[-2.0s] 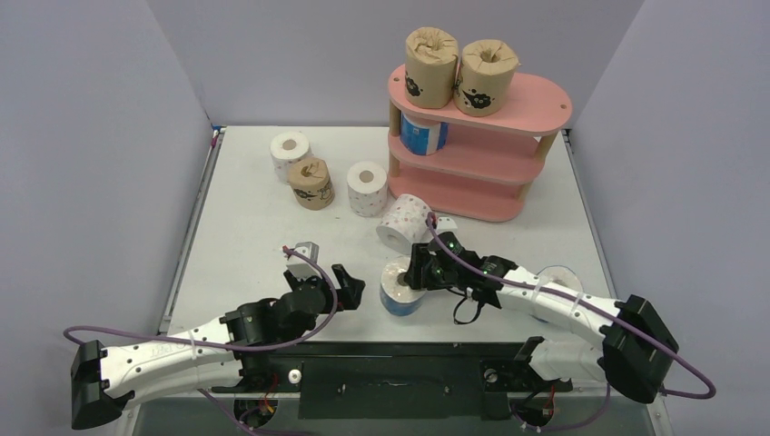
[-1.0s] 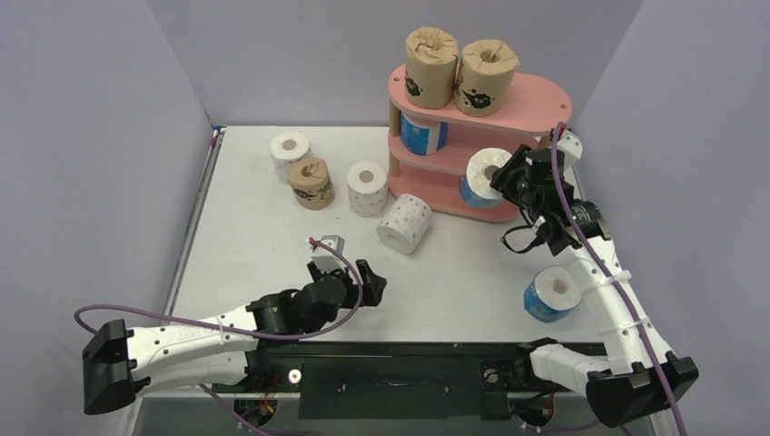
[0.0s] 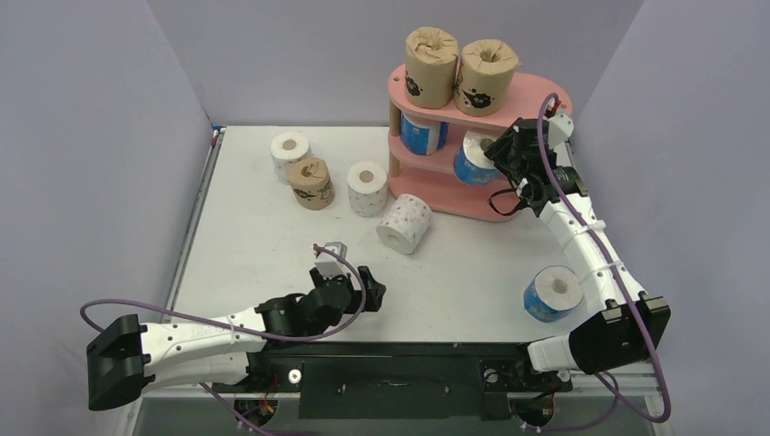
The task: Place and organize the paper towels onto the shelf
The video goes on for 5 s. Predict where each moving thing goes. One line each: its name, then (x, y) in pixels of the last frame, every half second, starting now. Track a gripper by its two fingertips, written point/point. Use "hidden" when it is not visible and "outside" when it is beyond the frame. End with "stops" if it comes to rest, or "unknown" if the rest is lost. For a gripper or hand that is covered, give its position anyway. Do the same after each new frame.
robot's right gripper: (493, 147)/(506, 159) (492, 144)/(505, 156) (493, 143)/(506, 155) (497, 141)/(510, 153) (494, 141)/(509, 155) (489, 138)/(507, 156) (490, 131)/(510, 152) (498, 139)/(519, 159) (490, 169)/(519, 184) (485, 179)/(514, 191) (480, 171)/(508, 182)

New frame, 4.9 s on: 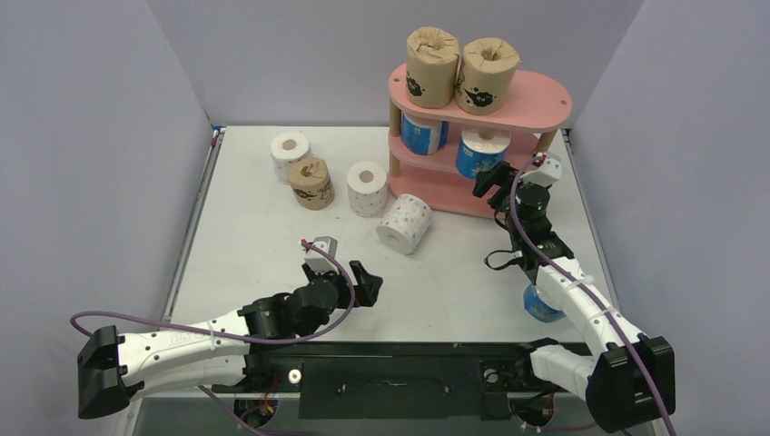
robot's right gripper: (480, 173)/(508, 184) (478, 161)/(505, 172) (477, 156)/(504, 167) (499, 159)/(521, 172) (498, 163)/(509, 177) (489, 166)/(498, 181) (485, 162)/(494, 176) (498, 151)/(506, 165) (502, 150)/(506, 164) (499, 148)/(503, 162) (500, 143)/(504, 156)

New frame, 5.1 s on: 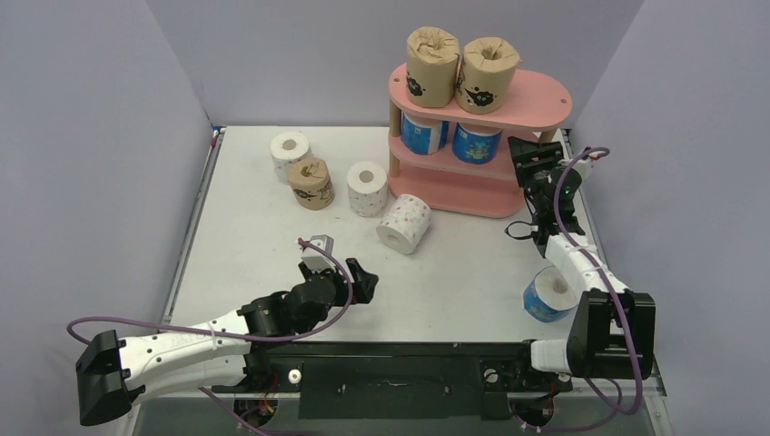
robot's left gripper: (344, 276)/(376, 275) (342, 275)/(374, 275) (342, 275)/(374, 274) (341, 274)/(373, 273) (340, 275)/(372, 274) (339, 274)/(370, 272) (345, 266)/(374, 260) (380, 252)/(402, 241) (393, 240)/(408, 226) stops
robot's right gripper: (512, 138)/(515, 152) (515, 135)/(519, 149) (505, 130)/(509, 144) (495, 131)/(499, 145) (497, 132)/(501, 147) (511, 154)/(522, 174) (472, 222)/(499, 241) (470, 246)/(495, 260) (473, 248)/(497, 262) (475, 254)/(500, 267) (475, 254)/(500, 267)

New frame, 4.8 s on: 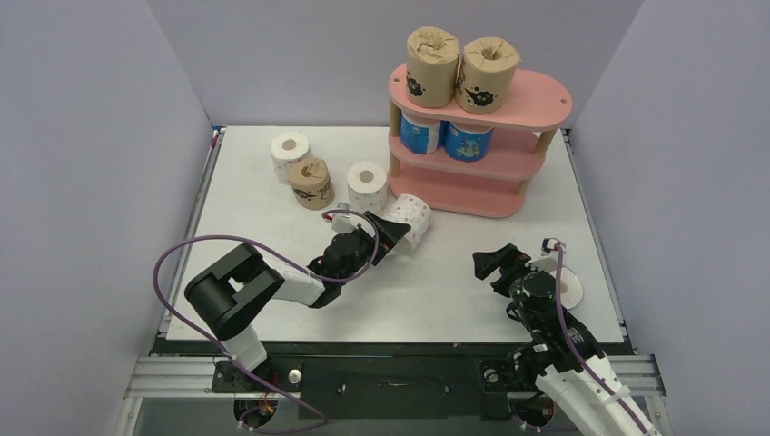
white dotted paper roll: (404, 223) (406, 223) (409, 222) (399, 225) (397, 243) (391, 261) (391, 267) (391, 267) (391, 267) (392, 265) (402, 247)
robot's left gripper: (393, 241)/(408, 225) (397, 235)/(411, 222) (401, 231)/(406, 228) (386, 231)/(392, 230) (383, 259)/(392, 262) (386, 258)/(409, 271) (354, 243)/(391, 253) (338, 270)/(372, 275) (357, 250)/(390, 252) (363, 258)/(385, 259) (374, 253)/(383, 253)
robot's right gripper: (475, 254)/(500, 267) (475, 255)/(500, 267) (475, 255)/(500, 268) (478, 257)/(504, 269) (479, 258)/(505, 270) (474, 261)/(501, 272) (458, 254)/(490, 263) (426, 254)/(460, 259) (441, 257)/(474, 265) (444, 261)/(478, 269) (453, 261)/(485, 270)

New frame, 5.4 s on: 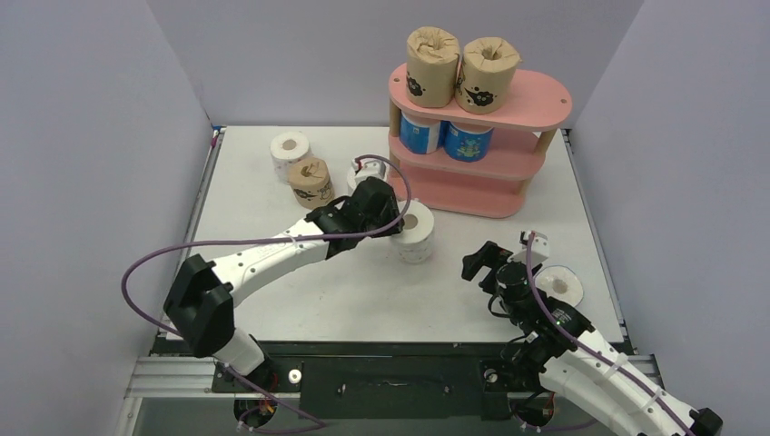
white dotted paper roll: (411, 231) (410, 213) (411, 195) (413, 188) (415, 184) stops
robot's left gripper: (391, 223)/(400, 221) (392, 209)/(401, 205) (392, 192)/(401, 187) (395, 186)/(404, 181) (396, 181)/(404, 175) (398, 178)/(405, 173) (398, 178)/(405, 173) (390, 186)/(410, 172) (391, 181)/(410, 166) (382, 186)/(401, 171) (345, 223)/(365, 209)
robot's right gripper: (465, 258)/(497, 270) (473, 259)/(504, 273) (473, 260)/(505, 274) (474, 260)/(505, 274) (474, 261)/(506, 275) (474, 261)/(506, 275) (475, 262)/(506, 276) (475, 262)/(506, 276) (475, 262)/(506, 276) (474, 261)/(506, 275) (451, 244)/(480, 251)

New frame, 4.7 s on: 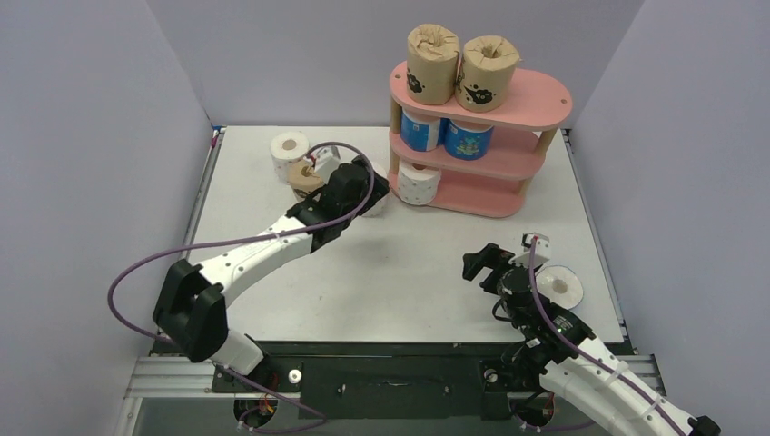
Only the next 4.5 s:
robot's left gripper: (365, 197)/(385, 181) (332, 247)/(352, 236) (322, 259)/(341, 249) (316, 263)/(334, 253) stops
robot's right gripper: (465, 256)/(496, 266) (437, 239)/(468, 244) (420, 212)/(447, 216) (411, 193)/(437, 199) (409, 187)/(433, 195) (411, 185)/(433, 194) (414, 197)/(436, 205) (414, 195)/(415, 196) (413, 184)/(414, 186) (415, 179)/(416, 181)

